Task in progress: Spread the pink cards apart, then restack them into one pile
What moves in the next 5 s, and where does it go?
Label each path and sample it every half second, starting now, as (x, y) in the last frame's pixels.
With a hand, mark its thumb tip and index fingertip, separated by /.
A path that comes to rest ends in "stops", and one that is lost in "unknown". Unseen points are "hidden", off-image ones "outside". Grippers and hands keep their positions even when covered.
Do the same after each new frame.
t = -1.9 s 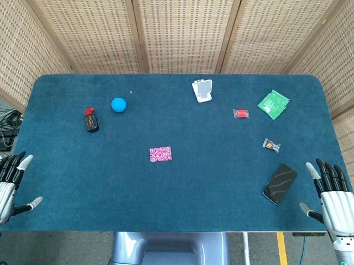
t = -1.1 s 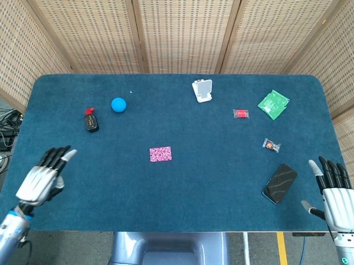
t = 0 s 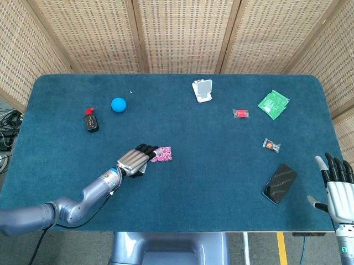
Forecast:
pink patterned card: (160, 154) (160, 154) (161, 165) (159, 178) stops
pink patterned card: (160, 154) (160, 154) (161, 157) (161, 157) (161, 157) (155, 155) (140, 148) (131, 144) stops
left robot hand: (146, 164)/(163, 151) (152, 168)/(166, 157) (151, 180)/(167, 170) (146, 193)/(164, 184) (153, 182)/(170, 171) (151, 172)/(167, 161) (137, 165)/(151, 154) (131, 155)/(144, 139) (144, 161)/(154, 135) (153, 164)/(158, 143) (156, 164)/(160, 145)

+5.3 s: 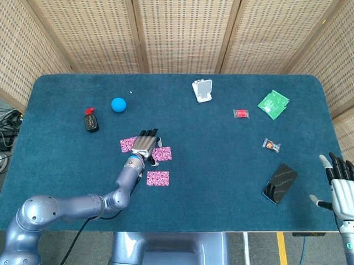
pink patterned card: (160, 154) (160, 154) (160, 154) (160, 154) (158, 153) (159, 153) (157, 164) (156, 175) (160, 178) stops
left robot hand: (158, 165)/(161, 146) (158, 164)/(161, 147) (159, 163)/(161, 147) (158, 163)/(159, 147) (156, 160)/(158, 146) (157, 158)/(160, 147) (154, 169)/(158, 158) (152, 180)/(156, 169) (156, 183)/(160, 172) (158, 184)/(161, 170) (155, 182)/(160, 165)

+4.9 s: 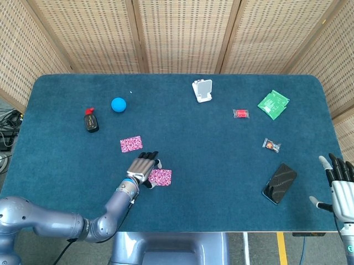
pink patterned card: (131, 144) (131, 144) (131, 144) (131, 144) (131, 144) (131, 144) (131, 144) (132, 143) (148, 153) (159, 172) (160, 175)
left robot hand: (156, 184)/(161, 168) (149, 173)/(154, 154) (130, 153)/(131, 135) (126, 152)/(125, 137) (128, 153)/(127, 139) (129, 153)/(128, 139) (129, 153)/(127, 139) (130, 152)/(128, 137) (144, 161)/(145, 146) (154, 179)/(157, 163) (154, 182)/(158, 167)

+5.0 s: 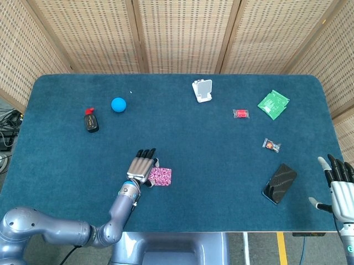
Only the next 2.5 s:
left robot hand: (154, 182)/(158, 167) (154, 185)/(158, 170) (153, 185)/(156, 168) (151, 184)/(156, 164) (140, 178)/(144, 147) (126, 168)/(128, 129)

